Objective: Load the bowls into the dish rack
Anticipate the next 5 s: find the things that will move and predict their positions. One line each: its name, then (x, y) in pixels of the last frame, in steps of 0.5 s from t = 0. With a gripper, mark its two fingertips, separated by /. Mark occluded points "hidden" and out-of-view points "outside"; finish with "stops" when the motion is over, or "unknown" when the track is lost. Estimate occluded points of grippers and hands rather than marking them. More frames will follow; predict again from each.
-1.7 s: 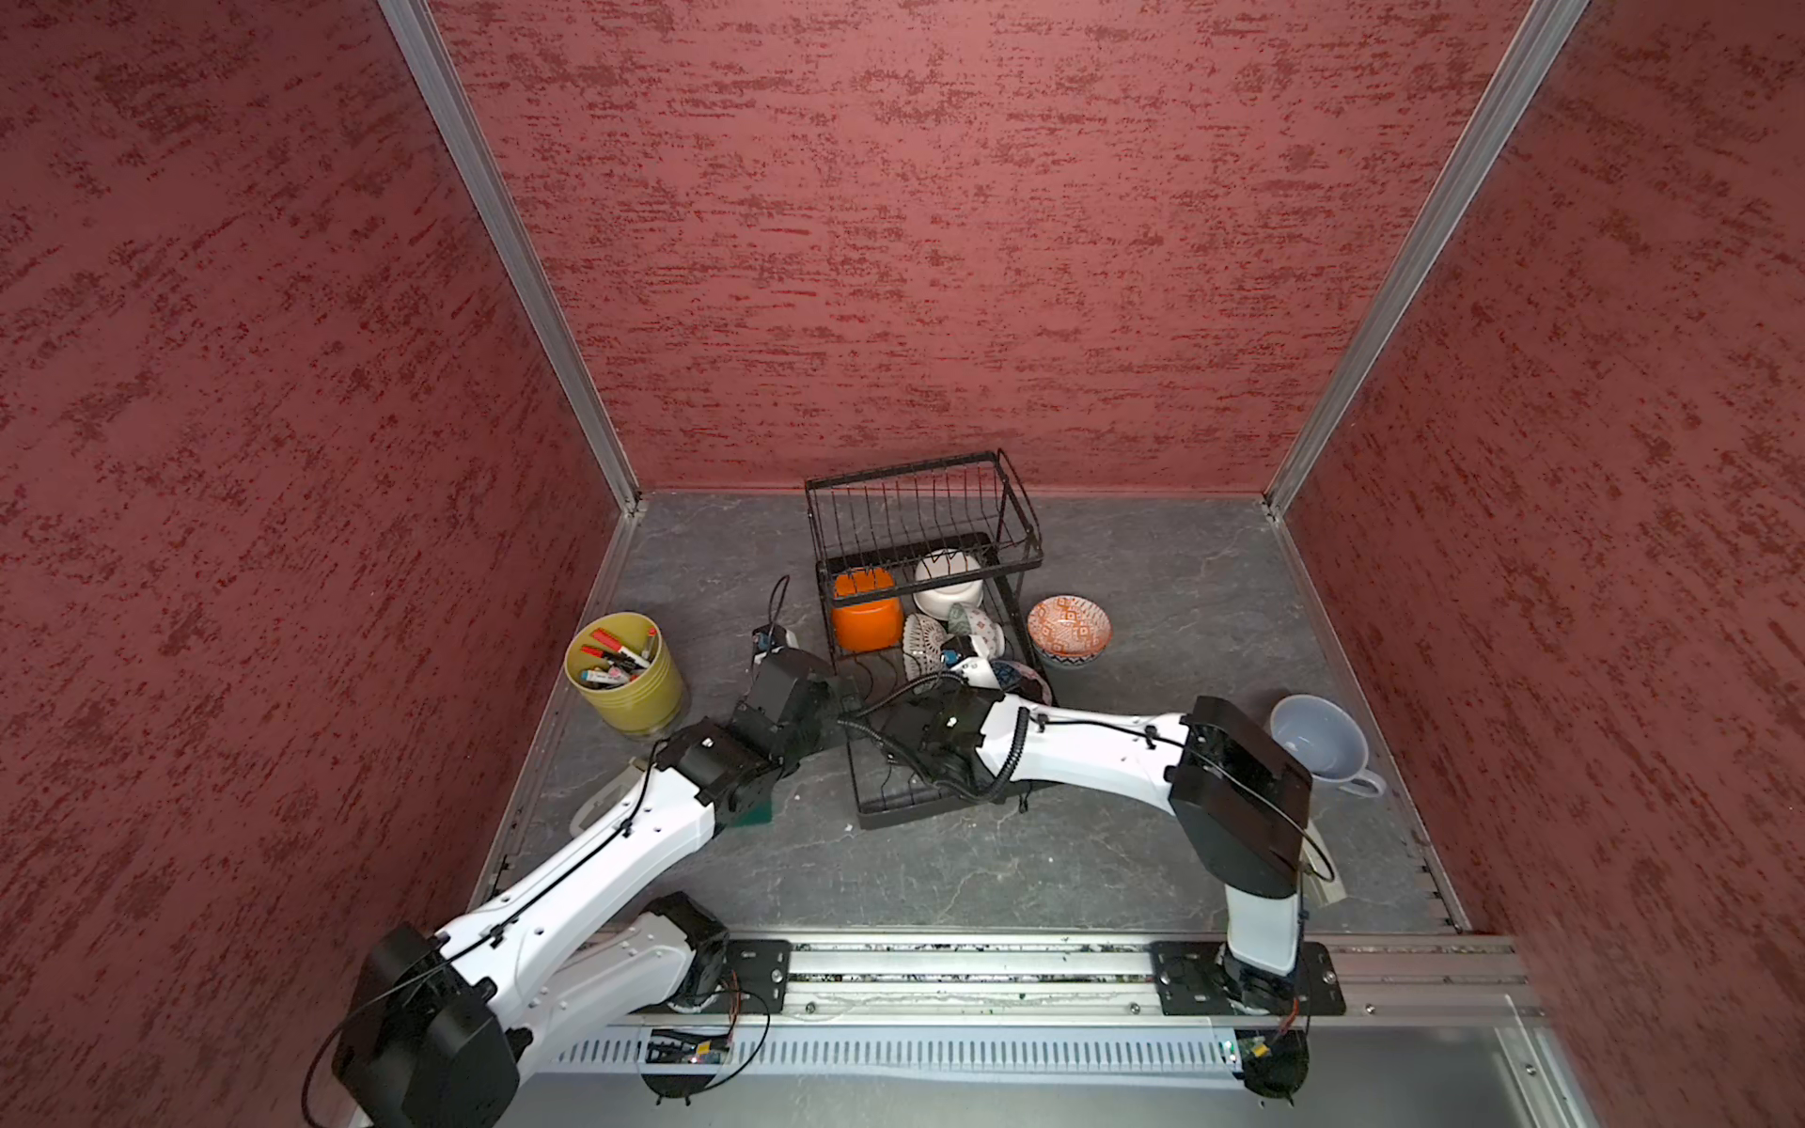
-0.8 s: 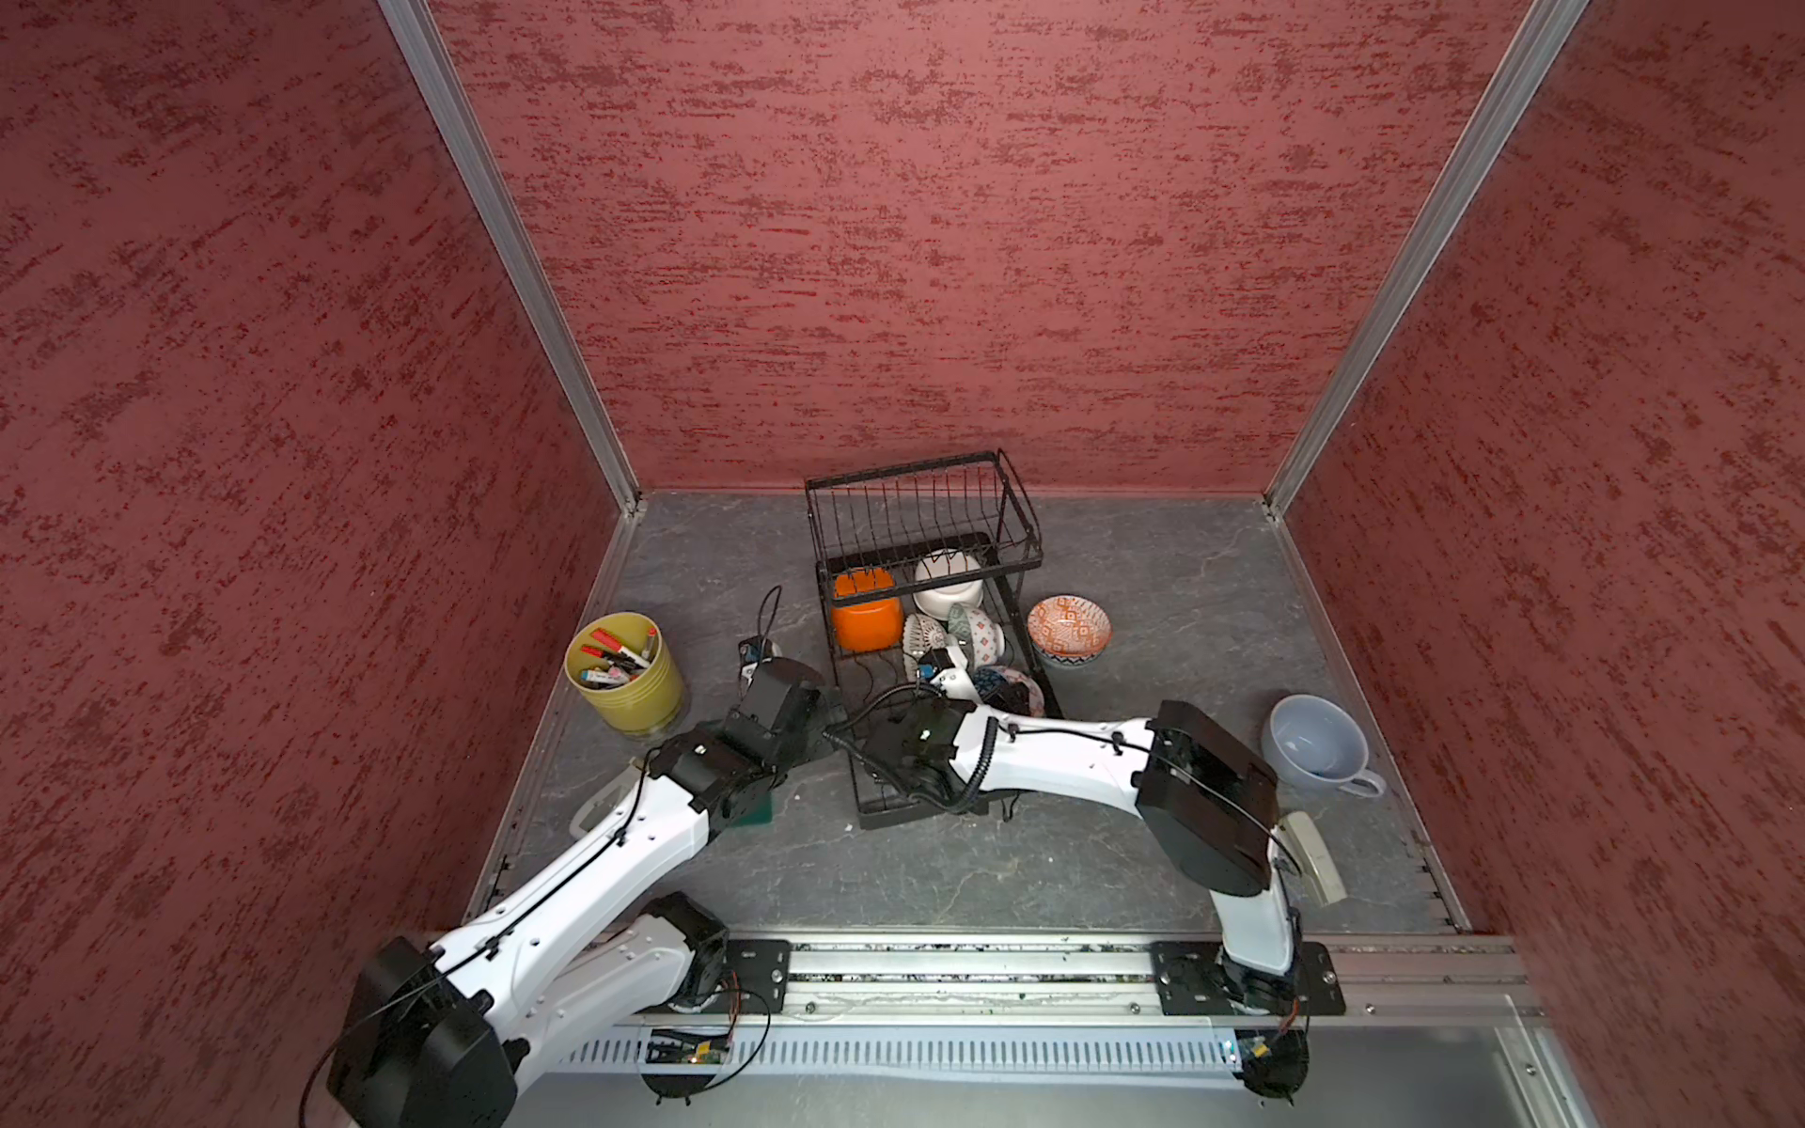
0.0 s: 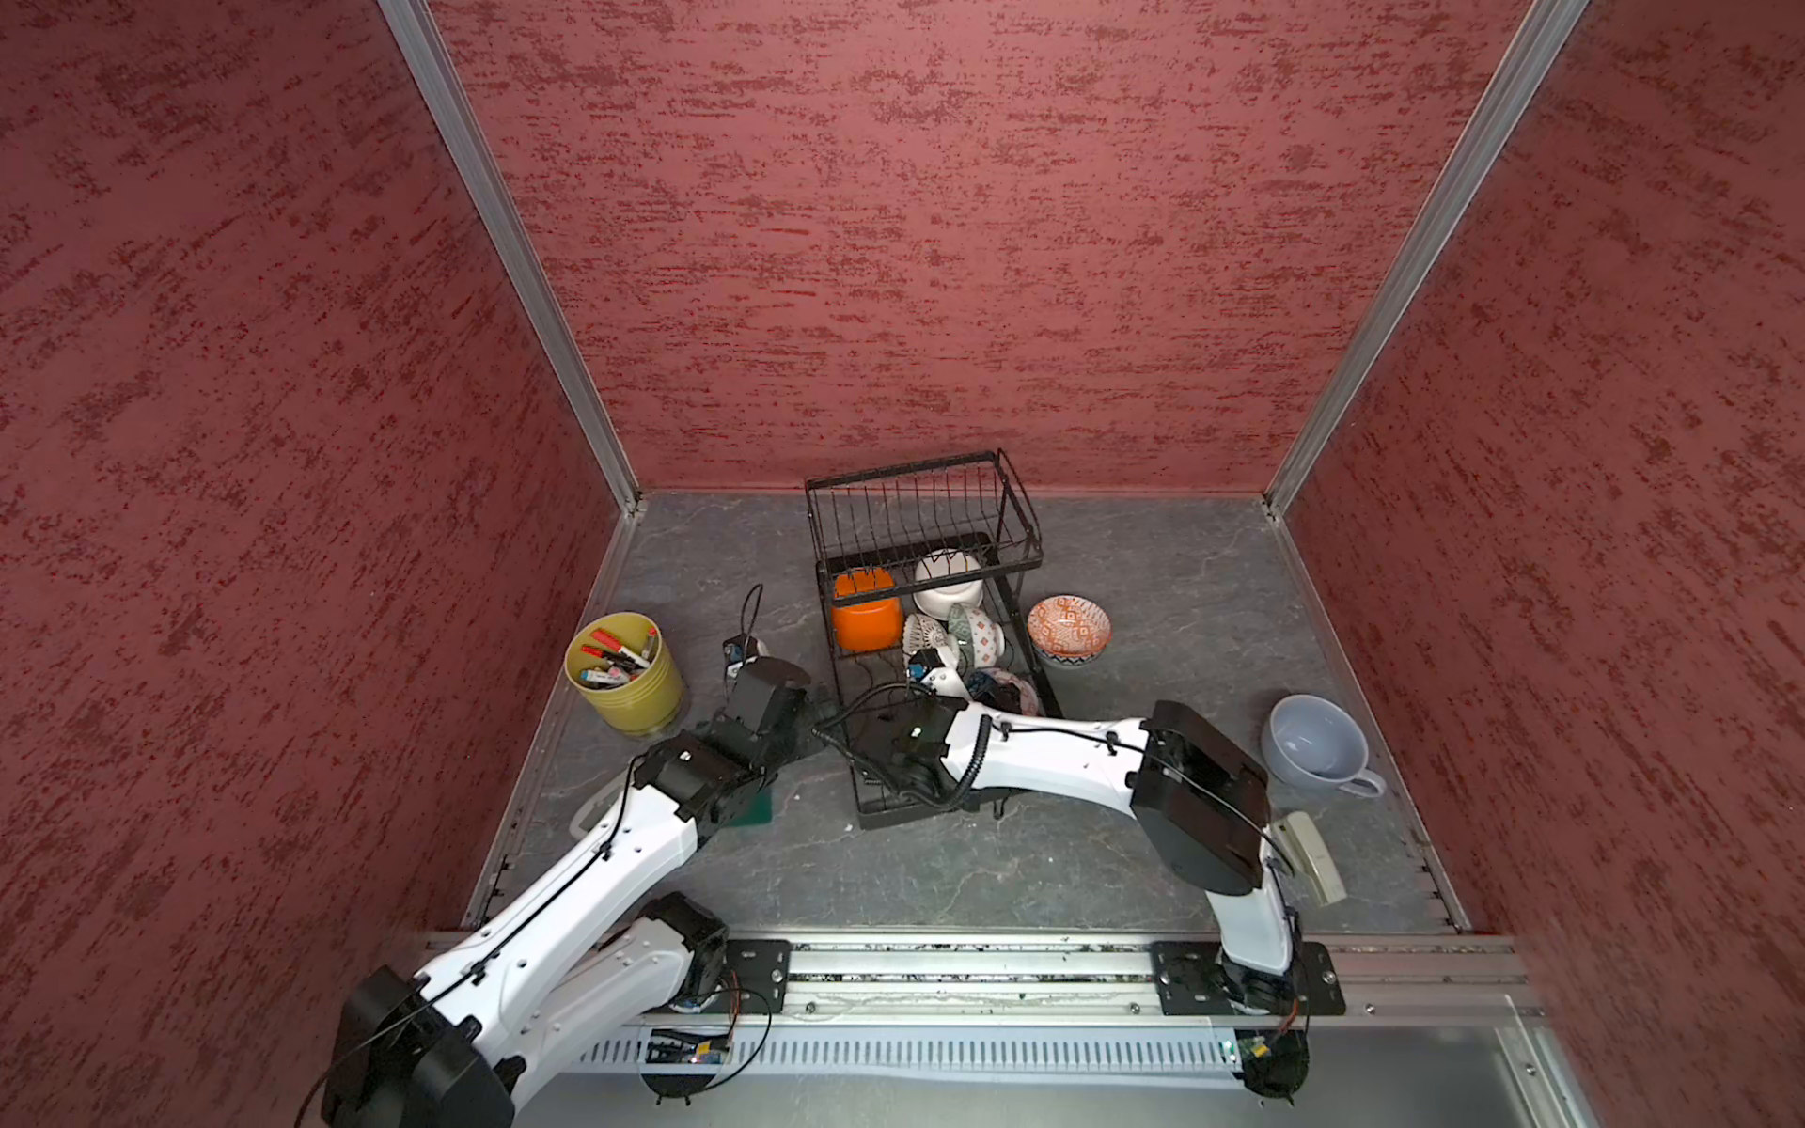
robot's left gripper: (767, 727)/(834, 701) (764, 725)/(830, 698) (769, 725)/(834, 698) (778, 719)/(842, 692) (784, 712)/(847, 685) (795, 699)/(857, 674) (840, 694)/(902, 677) (875, 697)/(939, 686) (905, 694)/(968, 686) stops
robot's right gripper: (1007, 695)/(1010, 693) (996, 705)/(1004, 699) (977, 717)/(1002, 698) (966, 722)/(997, 700) (968, 721)/(1001, 698) (982, 704)/(1020, 684) (1034, 680)/(1078, 668) (1077, 661)/(1122, 659) (1087, 653)/(1129, 655) (1098, 647)/(1132, 651) (1094, 630)/(1124, 634)

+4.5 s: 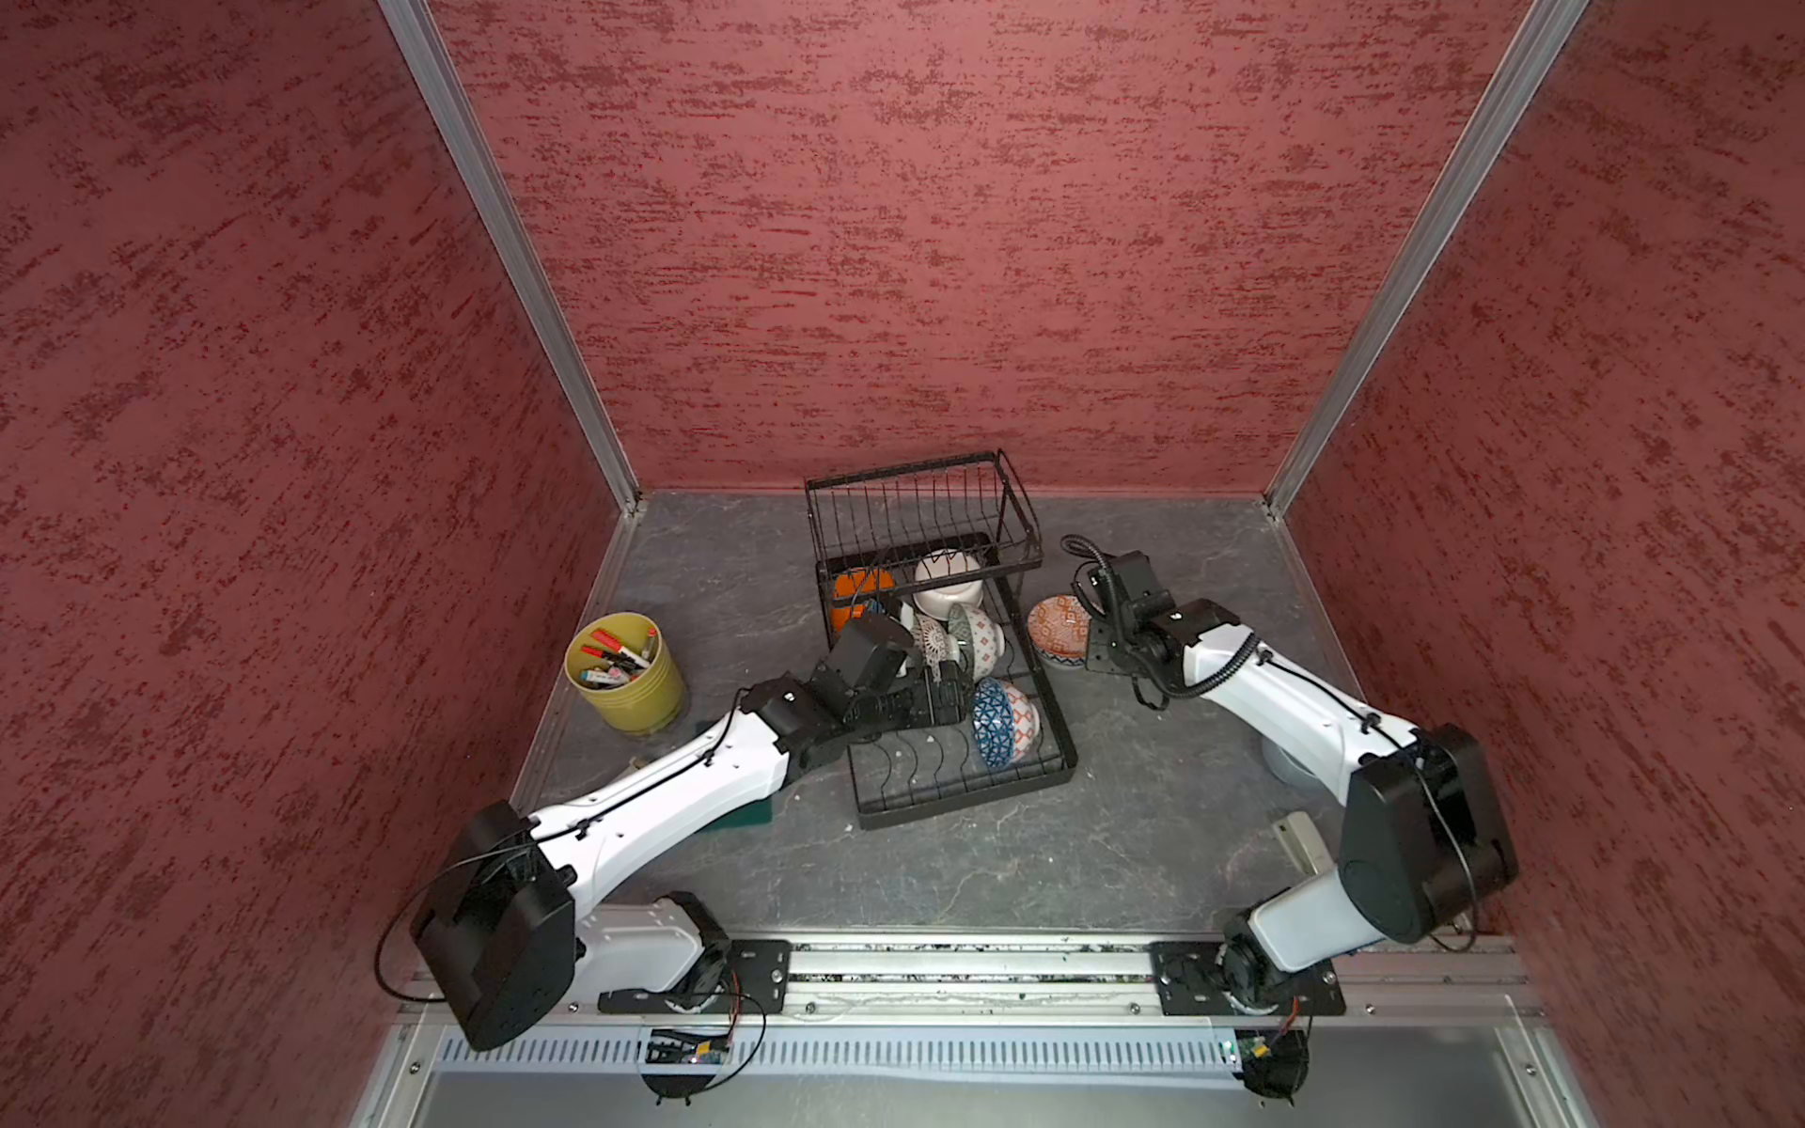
orange and white patterned bowl: (1066, 626) (1066, 626) (1066, 626) (1066, 626) (1065, 624) (1063, 619) (1068, 611) (1081, 593) (1080, 602) (1055, 637) (1004, 656)
robot's left gripper: (907, 693)/(971, 686) (899, 686)/(963, 678) (892, 687)/(956, 678) (887, 692)/(950, 683) (880, 694)/(944, 685) (878, 693)/(941, 682) (877, 692)/(941, 682) (869, 696)/(933, 685) (862, 691)/(926, 679) (847, 692)/(910, 677) (838, 696)/(901, 680)
robot's right gripper: (1098, 647)/(1132, 651) (1094, 630)/(1124, 634) (1094, 636)/(1116, 639) (1095, 636)/(1107, 637) (1100, 623)/(1103, 624) (1100, 617)/(1102, 617) (1109, 611)/(1111, 611) (1128, 589)/(1129, 589) (1136, 591)/(1139, 591) (1104, 627)/(1106, 626) (1053, 638)/(1056, 637)

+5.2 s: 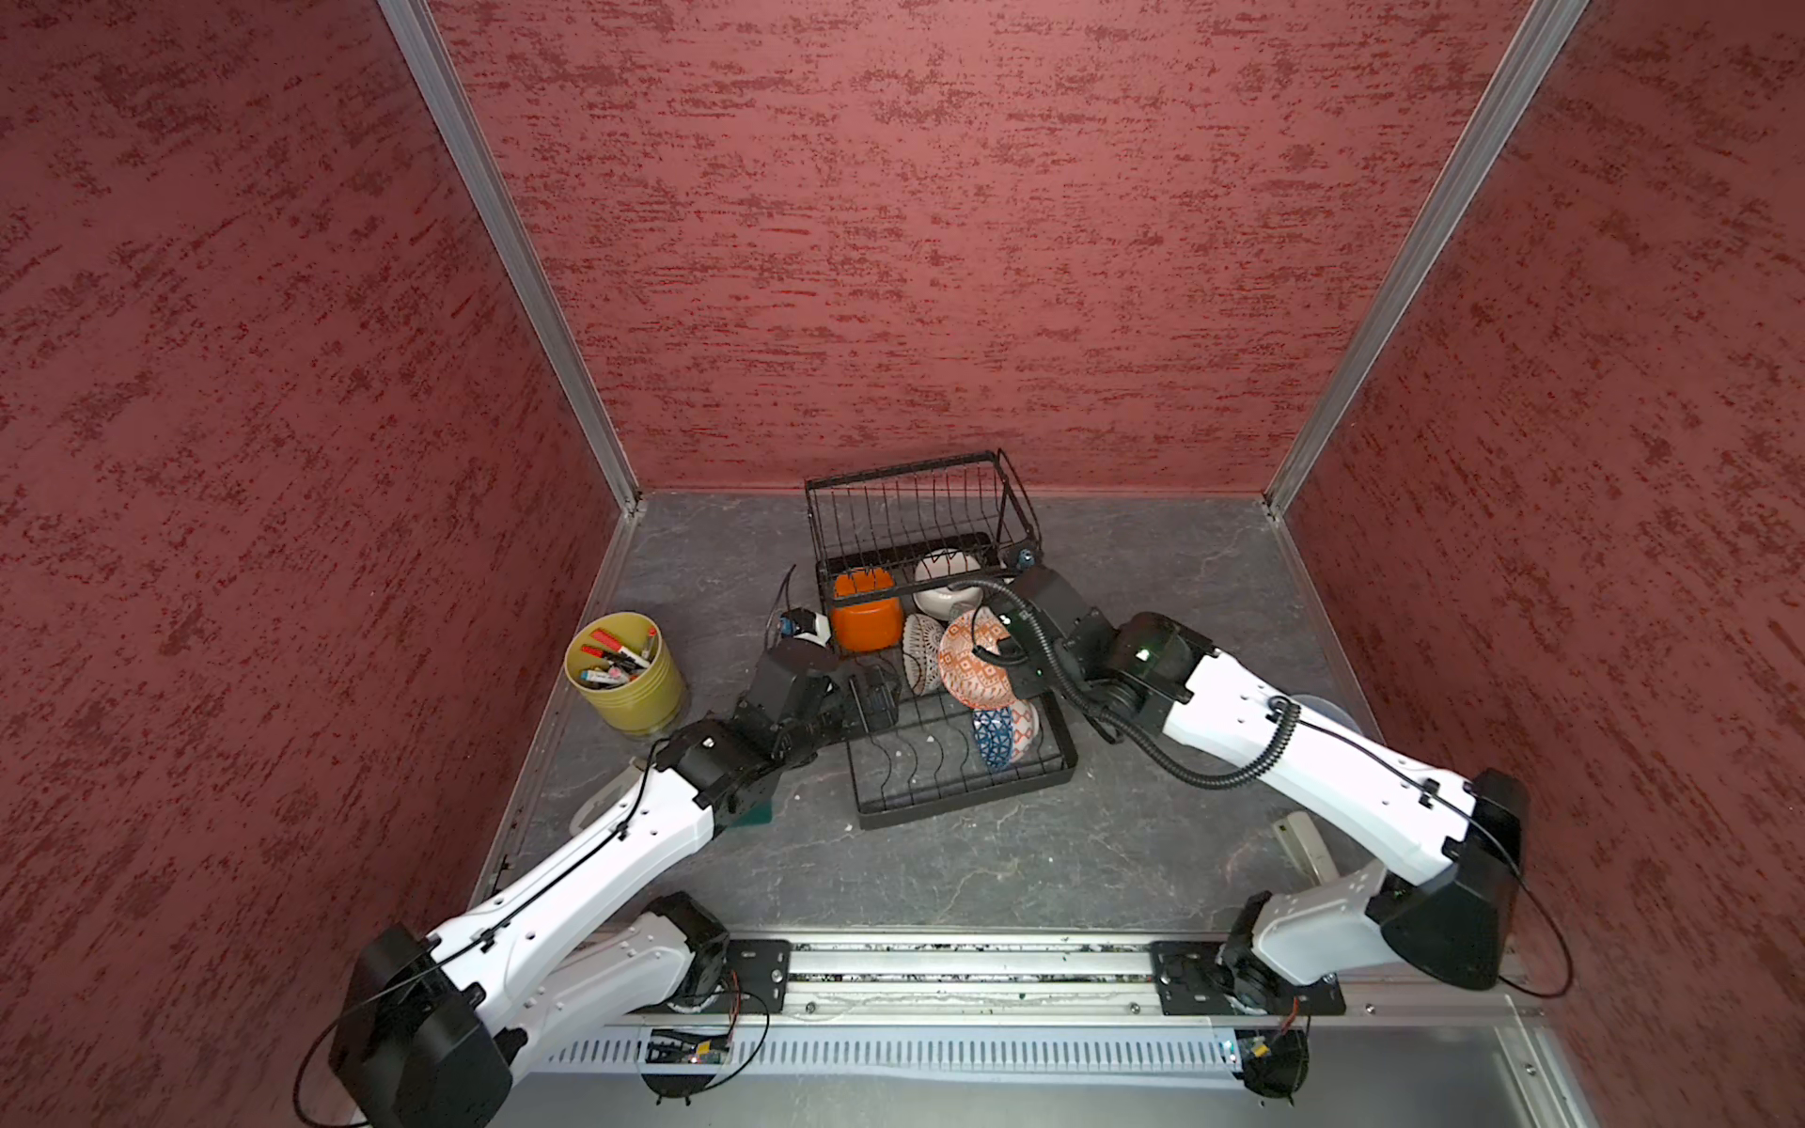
orange and white patterned bowl: (979, 660) (945, 685) hidden hidden hidden (956, 713) (954, 713) (953, 713) (949, 721) stops
robot's left gripper: (834, 698)/(897, 682) (810, 707)/(873, 687) (785, 715)/(847, 690) (764, 727)/(825, 698) (754, 731)/(814, 700) (744, 739)/(804, 707) (740, 746)/(799, 711) (739, 751)/(798, 716) (732, 756)/(790, 719) stops
robot's right gripper: (1026, 638)/(1028, 637) (989, 659)/(991, 658) (979, 682)/(980, 681) (980, 688)/(981, 686) (975, 696)/(976, 695) (970, 697)/(971, 696) (968, 694)/(970, 693) (968, 693)/(969, 692) (957, 697)/(958, 696) (941, 706)/(941, 705) (922, 718)/(927, 712)

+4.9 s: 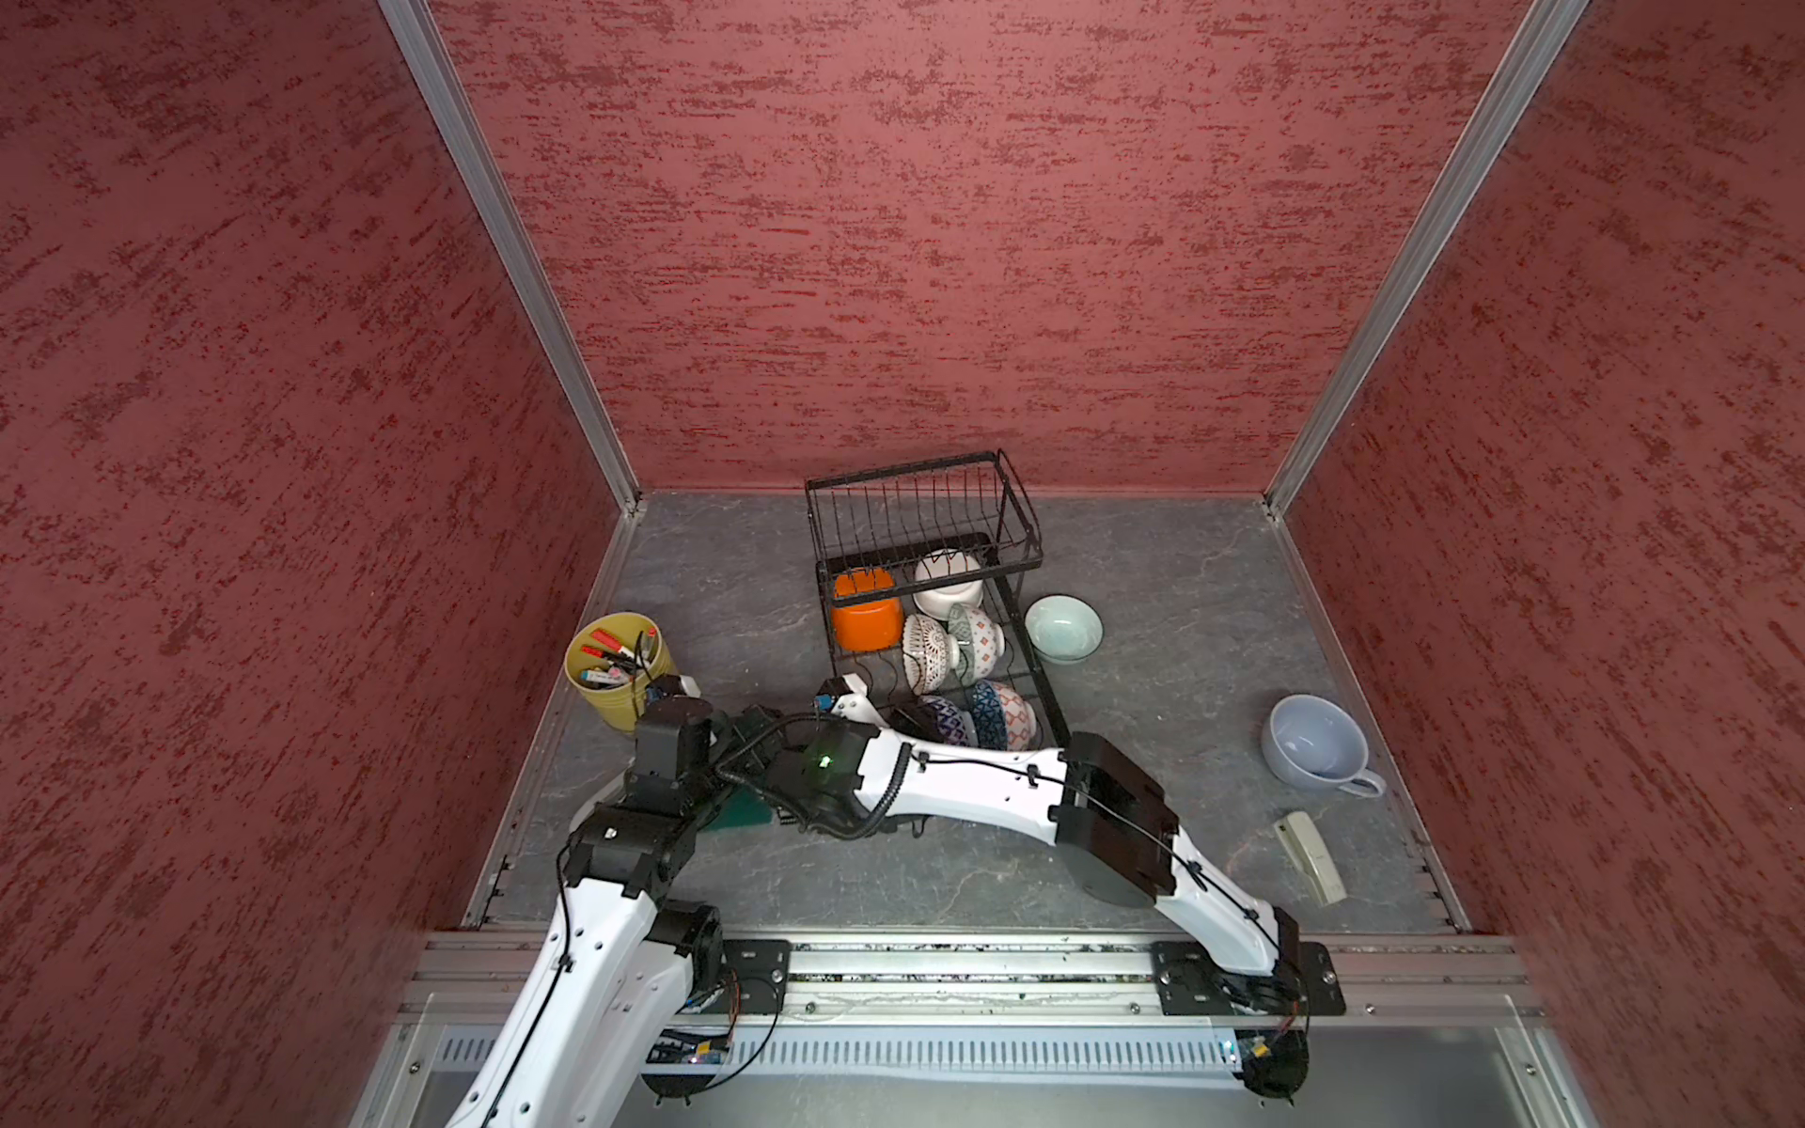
robot's left gripper: (727, 756)/(783, 717) (726, 755)/(782, 716) (737, 748)/(793, 710) (742, 748)/(797, 711) (748, 741)/(802, 706) (765, 732)/(816, 698) (806, 717)/(856, 690) (842, 707)/(895, 687) (845, 704)/(901, 686) (822, 710)/(879, 687) (816, 729)/(873, 704)
robot's right gripper: (927, 715)/(930, 711) (912, 727)/(923, 713) (896, 733)/(914, 712) (904, 731)/(927, 707) (911, 725)/(938, 699) (920, 707)/(951, 683) (951, 682)/(988, 663) (1015, 659)/(1054, 650) (1060, 631)/(1098, 632) (1090, 626)/(1121, 632) (1089, 635)/(1112, 640)

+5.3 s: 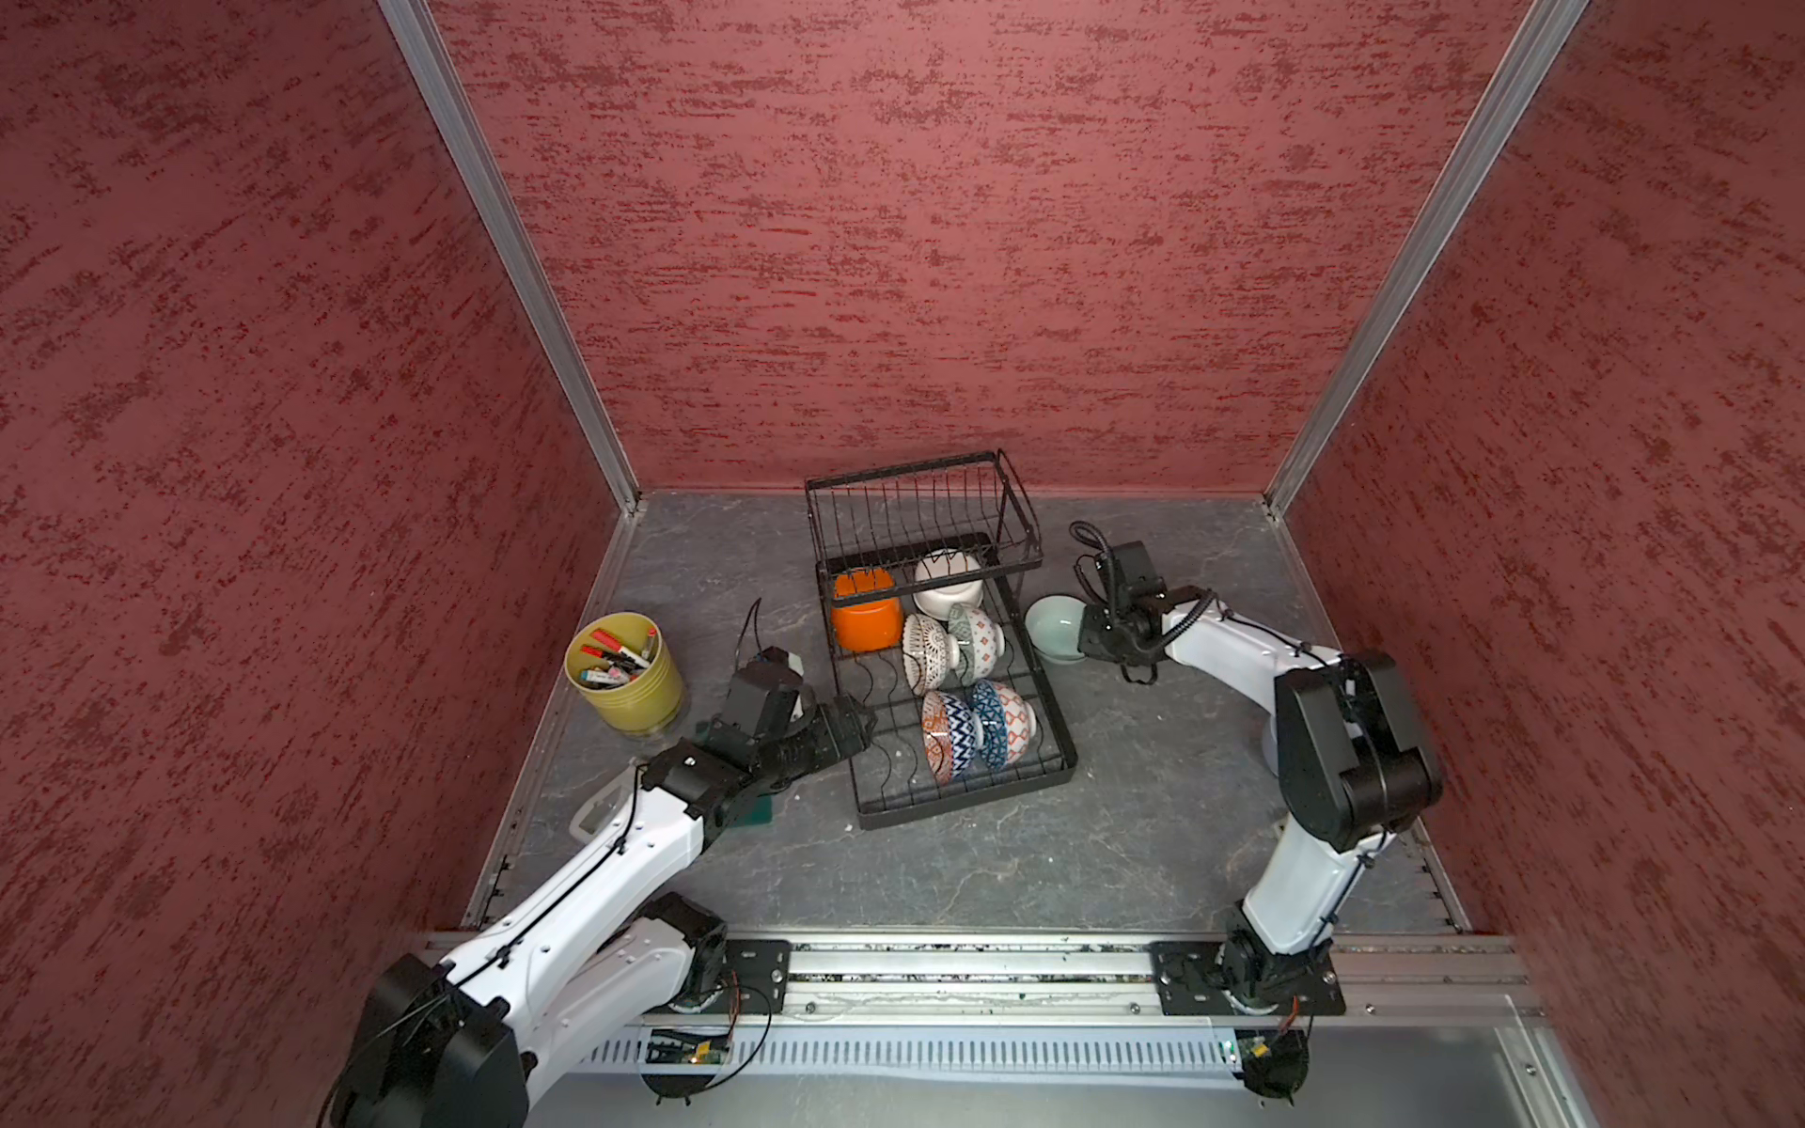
black wire dish rack: (936, 640) (936, 640) (936, 640) (937, 640) (941, 640) (961, 632) (978, 622) stops
blue patterned bowl: (979, 728) (979, 728) (979, 728) (980, 727) (986, 725) (1019, 709) (1050, 691) (1055, 688) hidden hidden (1055, 688)
orange and white patterned bowl: (945, 736) (945, 736) (945, 736) (946, 735) (950, 733) (981, 722) (1010, 710) (1015, 708) hidden hidden hidden
pale green bowl: (1063, 629) (1063, 627) (1065, 622) (1083, 620) (1105, 618) (1120, 622) (1124, 620) (1095, 615) hidden hidden hidden
robot's left gripper: (817, 744)/(874, 718) (828, 766)/(883, 737) (839, 778)/(895, 751) (850, 777)/(907, 751) (860, 774)/(920, 750) (896, 763)/(957, 745) (931, 743)/(992, 729) (923, 707)/(983, 697) (838, 705)/(895, 683) (804, 711)/(859, 684) (800, 710)/(855, 682)
robot's right gripper: (1092, 640)/(1109, 644) (1097, 627)/(1100, 628) (1100, 626)/(1103, 627) (1122, 617)/(1124, 617) (1149, 617)/(1152, 617) (1164, 625)/(1167, 625) (1174, 627)/(1177, 627) (1153, 602)/(1155, 601) (1079, 612)/(1082, 611) (1012, 663)/(1014, 662) (1024, 686)/(1026, 684)

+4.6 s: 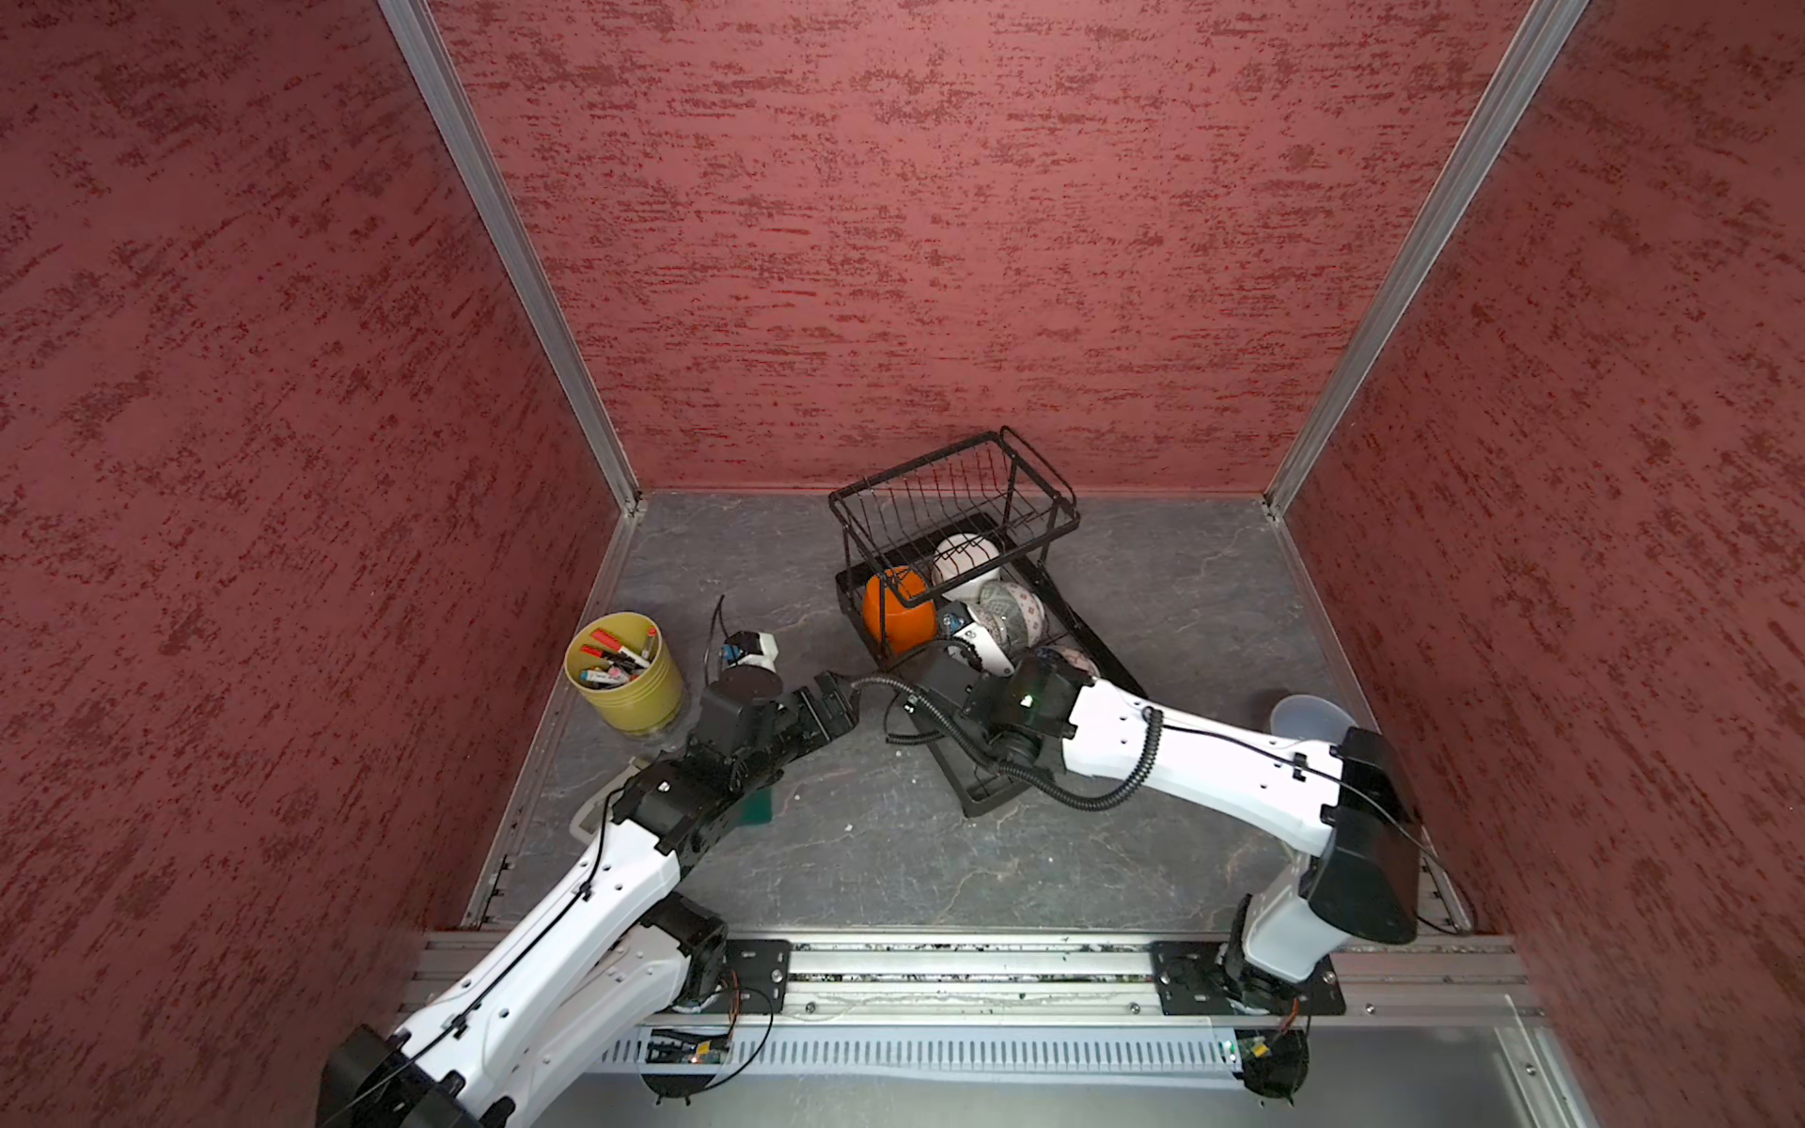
robot's left gripper: (802, 711)/(857, 683) (800, 711)/(854, 682) (797, 714)/(851, 684) (793, 717)/(847, 687) (788, 717)/(841, 686) (786, 720)/(839, 689) (783, 721)/(836, 690) (782, 725)/(836, 694) (768, 709)/(832, 684) (747, 677)/(817, 668) (716, 666)/(786, 655)
robot's right gripper: (1010, 668)/(1012, 667) (1023, 688)/(1025, 686) (1013, 696)/(1015, 695) (1006, 697)/(1007, 695) (987, 712)/(988, 710) (982, 723)/(987, 716) (971, 737)/(989, 716) (960, 722)/(994, 695) (1033, 663)/(1107, 645) (1155, 632)/(1231, 641) (1172, 620)/(1241, 629)

